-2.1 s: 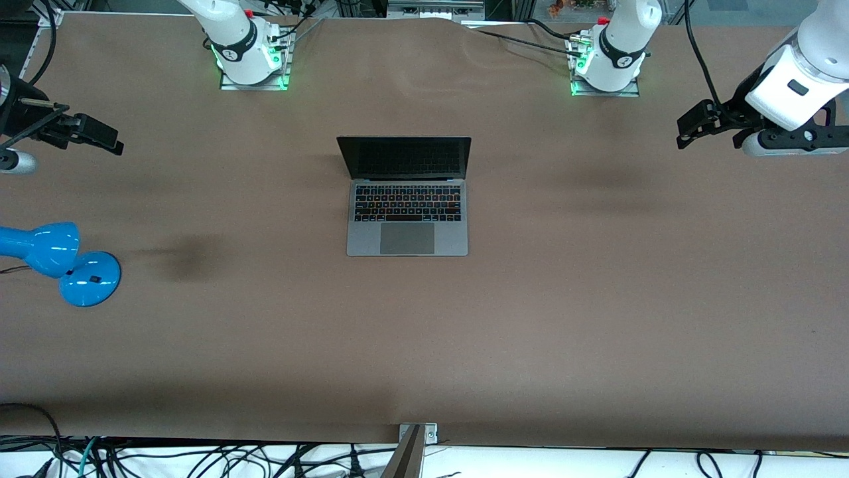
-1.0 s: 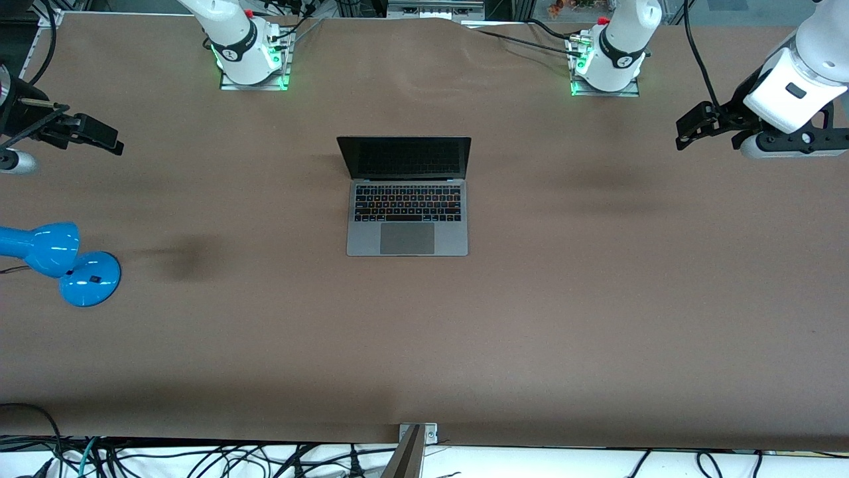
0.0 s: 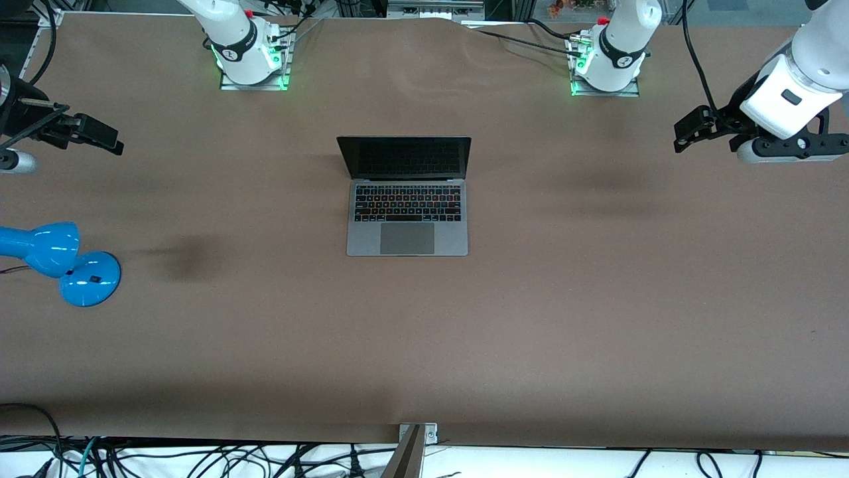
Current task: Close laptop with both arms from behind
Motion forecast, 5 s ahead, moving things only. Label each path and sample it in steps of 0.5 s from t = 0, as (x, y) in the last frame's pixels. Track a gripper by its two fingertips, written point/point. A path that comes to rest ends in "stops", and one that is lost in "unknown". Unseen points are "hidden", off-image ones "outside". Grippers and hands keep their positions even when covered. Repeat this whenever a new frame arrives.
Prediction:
grey laptop: (406, 197) (406, 197) (406, 197) (406, 197) (406, 197) (406, 197) (406, 197) (406, 200) (407, 208) (407, 216) (407, 218)
robot's left gripper: (677, 148)/(729, 146) (667, 150)/(718, 148) (611, 150)/(661, 146) (531, 133)/(578, 126) (465, 120)/(506, 111) (446, 115)/(472, 110) (455, 116)/(455, 116) (456, 130)/(456, 130) (459, 148)/(460, 148) (457, 175)/(457, 175) (460, 195)/(460, 195)
robot's right gripper: (69, 144)/(119, 150) (69, 144)/(119, 150) (78, 142)/(128, 147) (151, 149)/(198, 144) (254, 138)/(296, 134) (310, 109)/(340, 106) (338, 122)/(338, 122) (345, 137)/(345, 137) (347, 160)/(347, 160) (349, 183)/(349, 183) (353, 202)/(353, 202)

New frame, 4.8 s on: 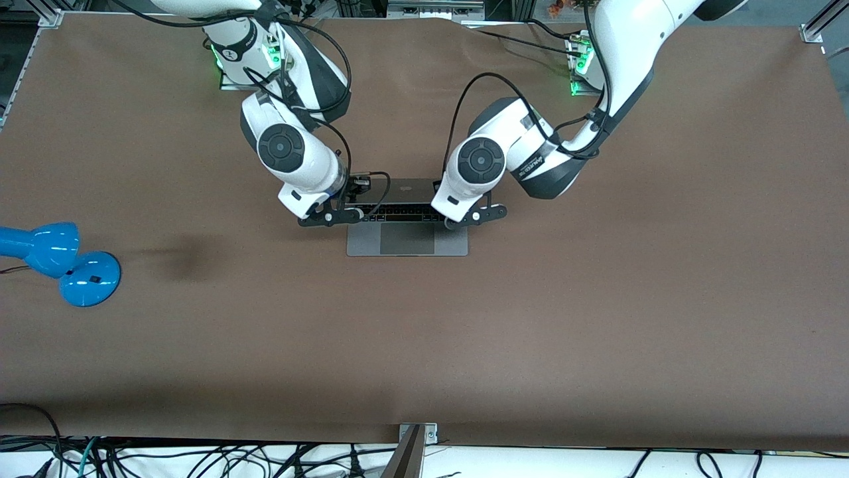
robot's left gripper: (459, 186)/(459, 186) (457, 204)/(457, 204) (461, 215)/(461, 215) (457, 222)/(457, 222) (457, 226)/(458, 226) (458, 235)/(470, 231) (482, 205)/(523, 197) (548, 183)/(594, 178) (631, 155)/(678, 152) (682, 146)/(730, 144) (688, 143)/(738, 142)
robot's right gripper: (352, 194)/(352, 194) (355, 214)/(356, 214) (358, 229)/(358, 229) (358, 239)/(358, 239) (363, 247)/(363, 247) (332, 250)/(352, 247) (251, 237)/(292, 236) (164, 224)/(209, 222) (90, 197)/(140, 197) (52, 136)/(107, 139) (64, 138)/(117, 140)

